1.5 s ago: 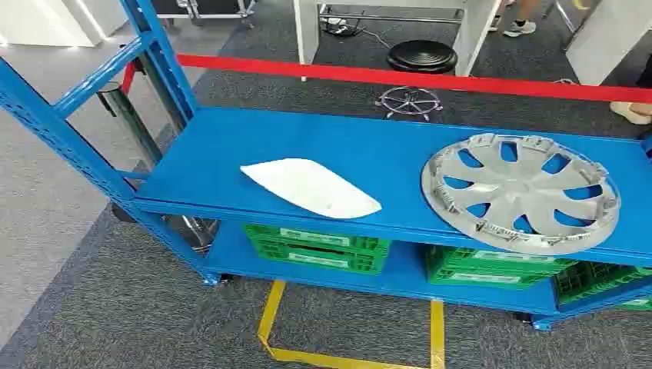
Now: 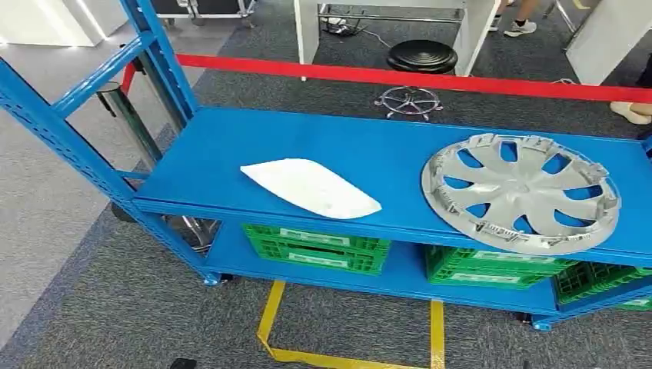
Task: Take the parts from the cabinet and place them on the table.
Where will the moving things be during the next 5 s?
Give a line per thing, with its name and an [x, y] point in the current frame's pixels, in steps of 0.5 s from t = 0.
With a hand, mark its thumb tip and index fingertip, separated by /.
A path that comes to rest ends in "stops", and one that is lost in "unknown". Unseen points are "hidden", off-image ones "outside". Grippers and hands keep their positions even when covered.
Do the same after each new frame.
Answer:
gray plastic hubcap: [522, 193] [522, 193] [522, 193] [522, 193] [522, 193] [522, 193] [521, 192] [519, 191] [517, 190] [502, 199] [483, 212]
right robot hand: outside outside outside [566, 301]/[602, 255] [543, 272]/[563, 229] [538, 259]/[555, 219] [540, 249]/[555, 209] [529, 245]/[540, 209] [519, 240]/[525, 209] [504, 250]/[507, 219] [488, 262]/[488, 231]

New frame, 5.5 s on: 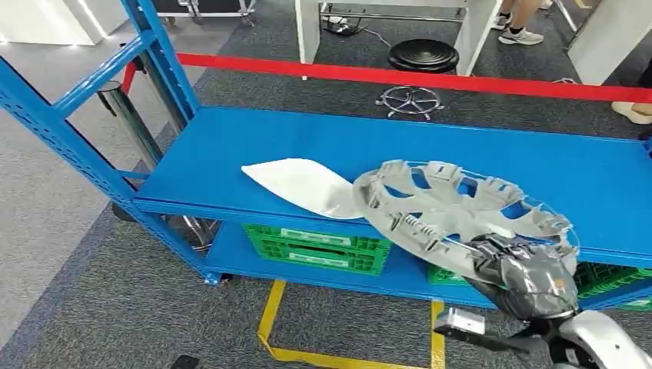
gray plastic hubcap: [465, 224] [468, 240] [493, 230] [483, 232] [458, 236] [426, 234] [394, 232] [372, 229] [364, 234] [358, 236] [354, 237]
right robot hand: [472, 275]/[470, 243] [507, 319]/[527, 281] [530, 315]/[583, 295] [519, 311]/[567, 290] [500, 305]/[536, 280] [481, 293]/[508, 266] [462, 281]/[480, 252] [445, 273]/[457, 242] [436, 274]/[449, 243] [431, 275]/[444, 243] [428, 275]/[440, 243]

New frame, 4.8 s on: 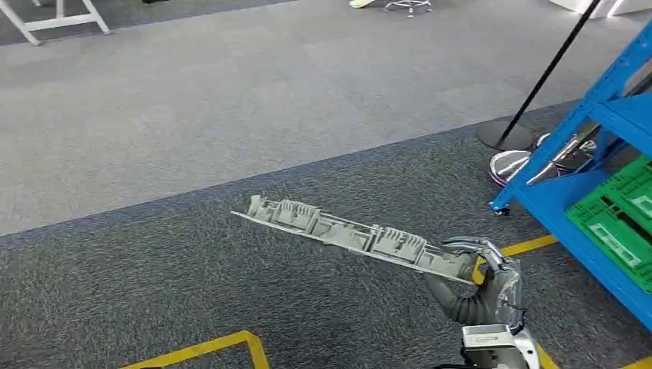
gray plastic hubcap: [354, 237] [354, 236] [352, 237] [349, 236] [347, 239] [342, 242] [336, 243] [317, 250] [283, 264] [298, 244] [317, 224]
right robot hand: [429, 275]/[441, 244] [427, 274]/[438, 241] [425, 273]/[435, 241] [421, 273]/[431, 241] [417, 274]/[427, 242] [413, 274]/[421, 242] [409, 276]/[414, 243] [397, 277]/[394, 248] [374, 287]/[363, 257] [392, 273]/[388, 243] [416, 265]/[416, 231]

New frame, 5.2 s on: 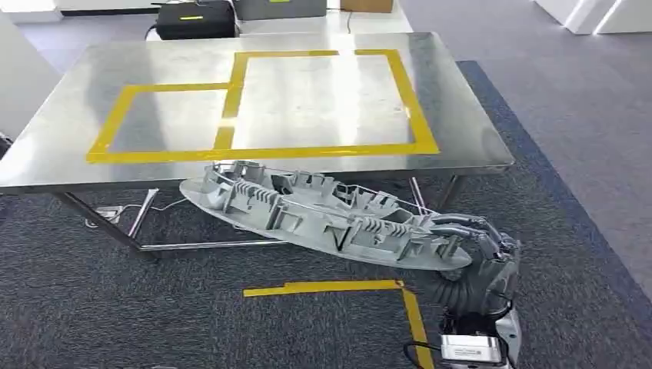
gray plastic hubcap: [326, 217] [334, 208] [387, 181] [410, 172] [458, 165] [477, 168] [495, 170] [443, 179] [397, 175] [395, 178] [403, 184]
right robot hand: [428, 263]/[428, 227] [439, 259]/[442, 219] [468, 239]/[495, 211] [486, 224]/[517, 203] [524, 205]/[551, 190] [541, 206]/[568, 194] [559, 207]/[586, 199] [499, 205]/[501, 180] [396, 207]/[391, 186] [407, 225]/[414, 196] [449, 249]/[472, 206]

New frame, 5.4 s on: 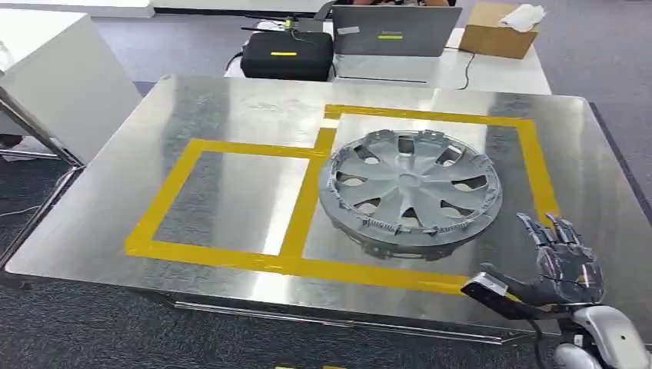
gray plastic hubcap: [410, 189] [408, 189] [396, 181] [410, 165] [421, 148] [431, 131] [368, 110] [309, 98] [232, 99] [163, 106] [89, 126]
right robot hand: [483, 267]/[519, 214] [524, 273]/[551, 232] [556, 278]/[592, 258] outside outside outside outside outside outside outside outside

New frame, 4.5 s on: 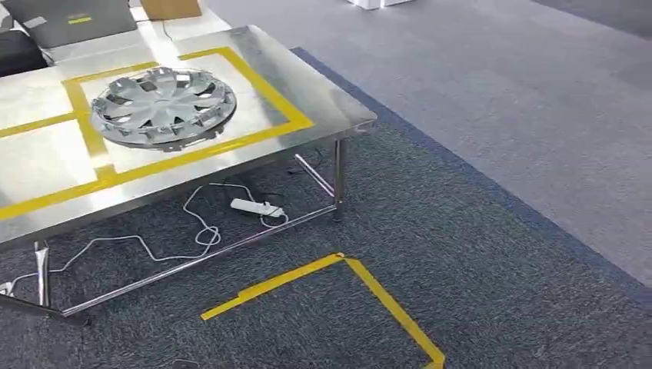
gray plastic hubcap: [163, 106] [89, 126] [15, 147] [0, 171] hidden hidden hidden hidden hidden hidden hidden

